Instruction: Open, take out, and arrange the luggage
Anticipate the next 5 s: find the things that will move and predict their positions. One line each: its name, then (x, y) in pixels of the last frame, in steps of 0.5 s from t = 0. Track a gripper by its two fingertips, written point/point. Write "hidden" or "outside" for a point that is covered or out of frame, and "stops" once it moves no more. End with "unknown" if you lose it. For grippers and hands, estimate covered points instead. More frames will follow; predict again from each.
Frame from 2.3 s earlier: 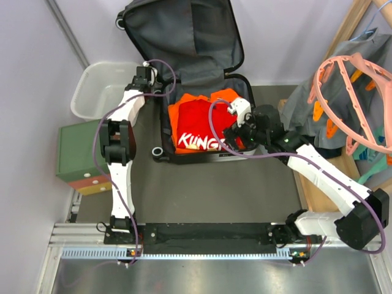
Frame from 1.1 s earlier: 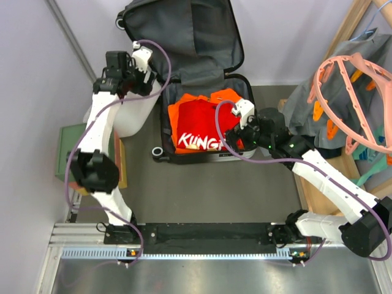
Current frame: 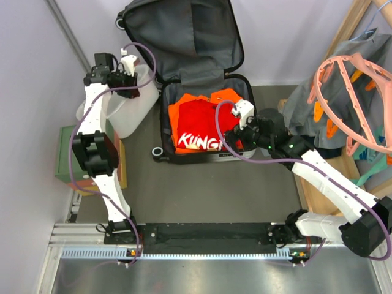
white plastic basket: (121, 100) (130, 86) (164, 100) (180, 130) (186, 158) (180, 172) (177, 185) (176, 187) (175, 188) (181, 188) (193, 188)
left gripper: (137, 97)/(140, 96) (135, 86)/(138, 83) (169, 104)/(172, 101) (179, 150)/(181, 147) (181, 190)/(182, 186) (179, 192)/(180, 188) (180, 207)/(182, 203) (178, 215)/(181, 208) (175, 216)/(180, 205) (172, 201)/(179, 190) (170, 177)/(177, 168)
right gripper: (235, 152)/(226, 136) (235, 152)/(226, 136) (236, 149)/(227, 136) (244, 146)/(237, 130) (249, 146)/(244, 130) (247, 146)/(241, 131) (244, 146)/(238, 131) (233, 158)/(228, 144) (220, 175)/(217, 162) (222, 181)/(221, 170) (231, 180)/(234, 174)

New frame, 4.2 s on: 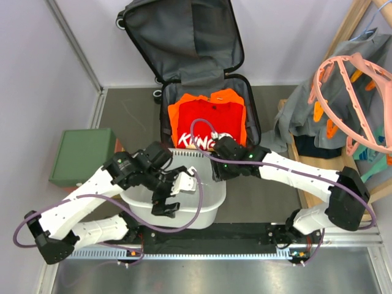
white plastic basket: (174, 189) (185, 188) (197, 188) (208, 187) stops
red KUNGFU shirt: (209, 126) (209, 126) (209, 126) (209, 126) (209, 126) (209, 126) (209, 125) (208, 125) (208, 125) (211, 121) (208, 111)
left gripper: (173, 217)/(179, 205) (172, 193)/(178, 182) (170, 169)/(177, 160) (168, 145)/(176, 138) (179, 123)/(185, 119) (182, 119)/(187, 117) (183, 120)/(188, 118) (183, 121)/(188, 118) (185, 121)/(188, 119) (184, 116)/(187, 115) (182, 103)/(185, 101)
right gripper: (216, 181)/(213, 168) (225, 180)/(225, 171) (234, 180)/(238, 175) (243, 179)/(251, 179) (245, 138)/(241, 136) (243, 129)/(234, 128) (240, 127)/(231, 126) (238, 125)/(229, 124) (236, 123)/(231, 121) (234, 113)/(232, 112) (232, 103)/(229, 101)

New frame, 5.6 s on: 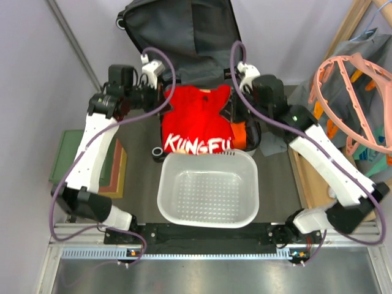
red KUNGFU shirt: (197, 120) (204, 182) (205, 190) stops
left gripper: (170, 111)/(173, 108) (179, 173)/(181, 171) (181, 176)/(185, 166) (175, 149)/(181, 141) (170, 122)/(178, 118) (172, 119)/(183, 114) (178, 121)/(189, 115) (175, 118)/(185, 113) (179, 119)/(188, 116) (186, 121)/(192, 119) (188, 117)/(192, 116)
right gripper: (222, 115)/(220, 112) (227, 176)/(225, 174) (235, 181)/(228, 180) (238, 155)/(228, 154) (238, 126)/(226, 125) (239, 123)/(226, 121) (234, 123)/(229, 122) (235, 119)/(233, 118) (236, 118)/(234, 117) stops

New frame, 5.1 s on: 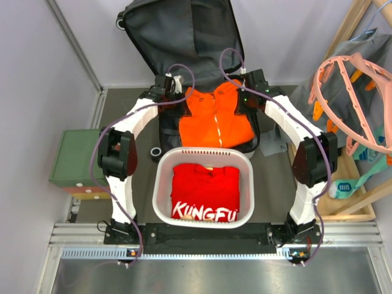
orange zip jacket: (215, 117) (218, 113) (215, 102) (214, 109) (214, 120) (214, 121) (212, 121) (212, 118) (210, 108) (208, 101) (203, 113)
left gripper: (189, 116)/(192, 115) (193, 112)/(196, 111) (189, 99)/(191, 98) (187, 106)/(189, 104) (186, 117)/(189, 116) (185, 120)/(189, 119) (183, 127)/(188, 126) (184, 132)/(187, 131) (182, 118)/(184, 116) (178, 108)/(181, 106) (170, 118)/(173, 116)
right gripper: (236, 115)/(234, 114) (237, 111)/(236, 109) (238, 100)/(235, 98) (237, 108)/(234, 106) (241, 119)/(235, 118) (242, 132)/(232, 132) (235, 134)/(232, 134) (233, 128)/(231, 127) (231, 113)/(229, 111) (229, 107)/(227, 105) (225, 123)/(223, 121)

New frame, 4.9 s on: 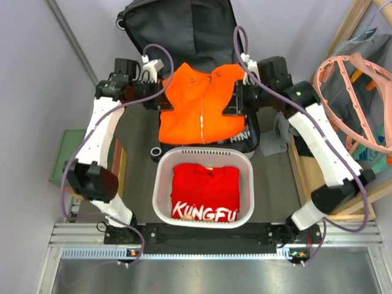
orange zip jacket: (203, 105) (203, 171) (201, 175) (204, 178) (206, 178) (207, 181) (205, 184) stops
left gripper: (171, 111)/(173, 109) (167, 171)/(170, 169) (167, 179)/(169, 178) (170, 185)/(177, 166) (167, 162)/(176, 144) (176, 169)/(186, 153) (181, 172)/(191, 158) (184, 155)/(193, 140) (183, 137)/(192, 123) (182, 130)/(190, 122) (182, 124)/(189, 121)
right gripper: (225, 115)/(222, 113) (229, 182)/(227, 180) (227, 191)/(225, 189) (236, 193)/(228, 195) (248, 174)/(243, 170) (241, 173)/(234, 171) (239, 176)/(231, 175) (235, 156)/(225, 153) (233, 135)/(222, 130) (233, 129)/(223, 126) (234, 124)/(225, 122)

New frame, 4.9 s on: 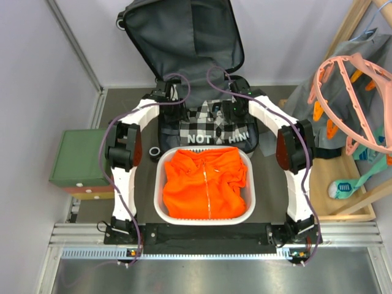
black and white plaid shirt: (214, 123) (213, 122) (211, 110) (208, 109) (208, 117) (207, 116) (207, 112) (203, 127) (199, 145) (202, 173) (203, 175)
left gripper: (181, 124)/(189, 121) (185, 123)/(188, 122) (185, 106)/(188, 104) (182, 104)/(184, 102) (177, 114)/(179, 112) (177, 114)/(179, 112) (179, 110)/(181, 108) (173, 123)/(175, 121) (167, 138)/(170, 137) (167, 172)/(170, 170) (168, 175)/(173, 167)
right gripper: (234, 124)/(224, 122) (233, 123)/(230, 122) (233, 107)/(230, 105) (231, 107)/(227, 105) (236, 118)/(225, 114) (236, 115)/(227, 109) (236, 108)/(234, 106) (238, 127)/(236, 125) (240, 151)/(237, 149) (238, 182)/(235, 180) (239, 186)/(232, 183)

